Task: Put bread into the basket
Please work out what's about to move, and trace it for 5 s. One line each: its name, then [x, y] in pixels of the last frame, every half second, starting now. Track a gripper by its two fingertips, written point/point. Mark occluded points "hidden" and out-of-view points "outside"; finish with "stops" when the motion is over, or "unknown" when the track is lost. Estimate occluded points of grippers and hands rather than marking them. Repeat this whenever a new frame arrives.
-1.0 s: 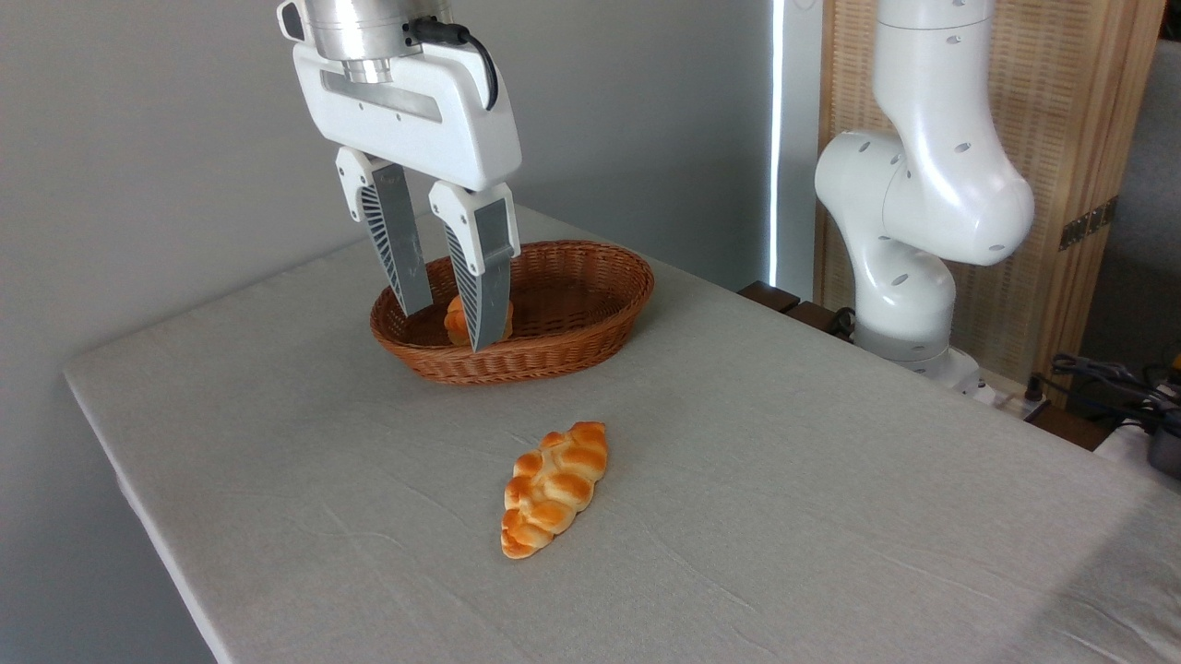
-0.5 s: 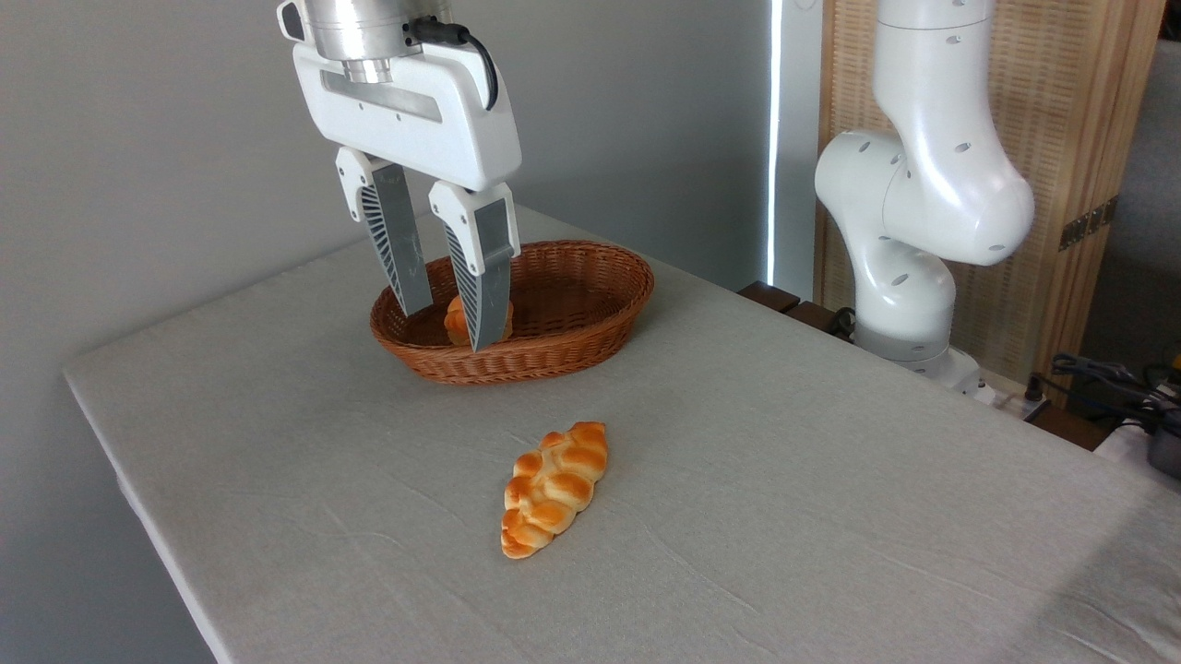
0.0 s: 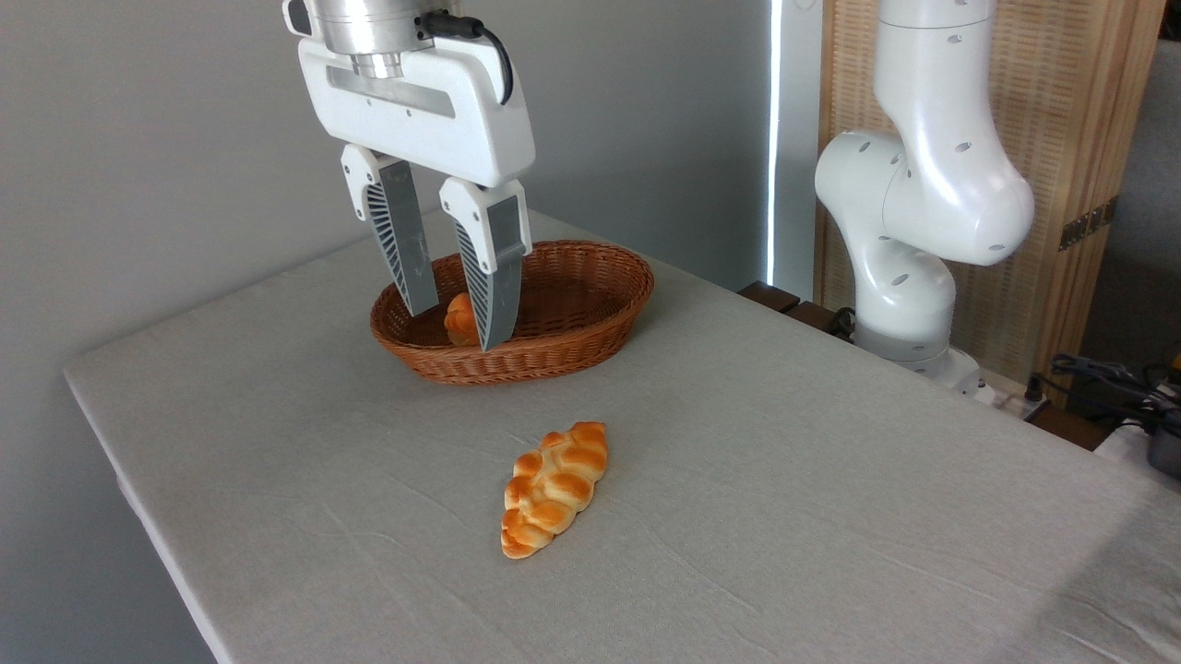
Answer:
braided bread loaf: [554, 487] [554, 487] [554, 487] [554, 487] [554, 487] [554, 487] [550, 487] [548, 487] [511, 386] [509, 280] [527, 255]
two-finger robot gripper: [423, 312]/[495, 349] [496, 326]/[578, 360] [520, 404]/[602, 439] [520, 433]/[602, 467] [519, 463]/[594, 498] [519, 465]/[596, 502] [526, 467]/[589, 496] [531, 463]/[576, 491] [507, 365]/[539, 389] [508, 271]/[523, 288] [524, 247]/[535, 264]

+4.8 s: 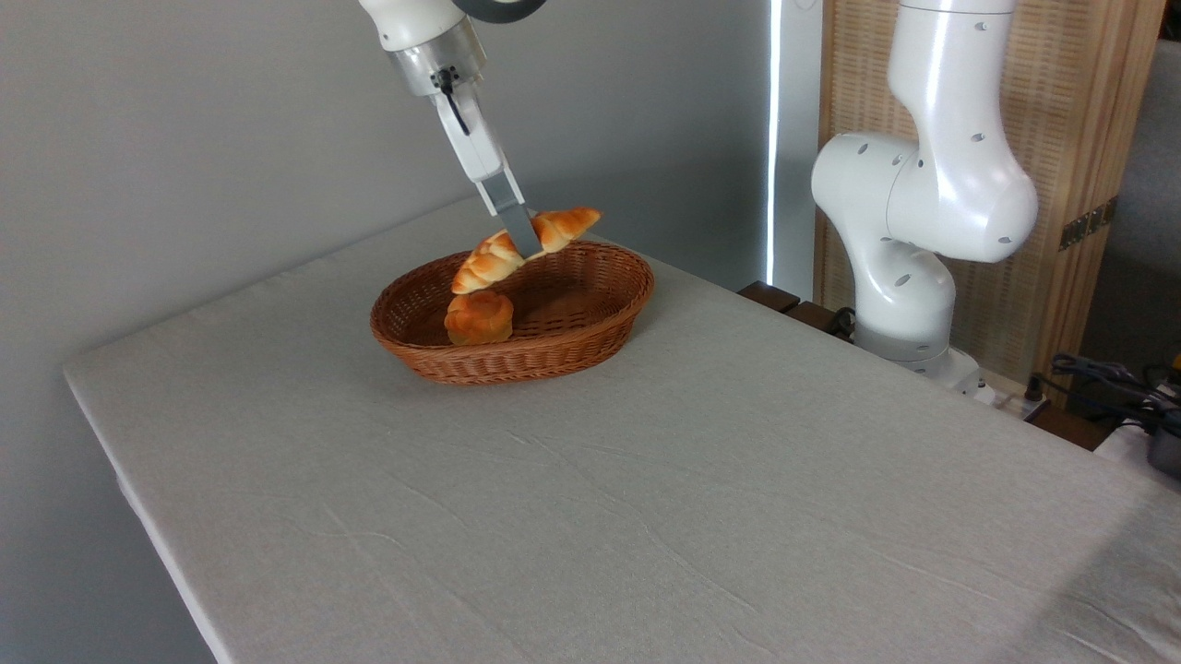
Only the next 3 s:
braided bread loaf: [522, 247] [535, 266] [524, 293] stops
two-finger robot gripper: [520, 240]/[531, 256] [530, 258]/[541, 275] [524, 280]/[535, 303] [495, 251]/[509, 284] [434, 245]/[474, 285] [412, 288]/[473, 332] [412, 296]/[475, 341]

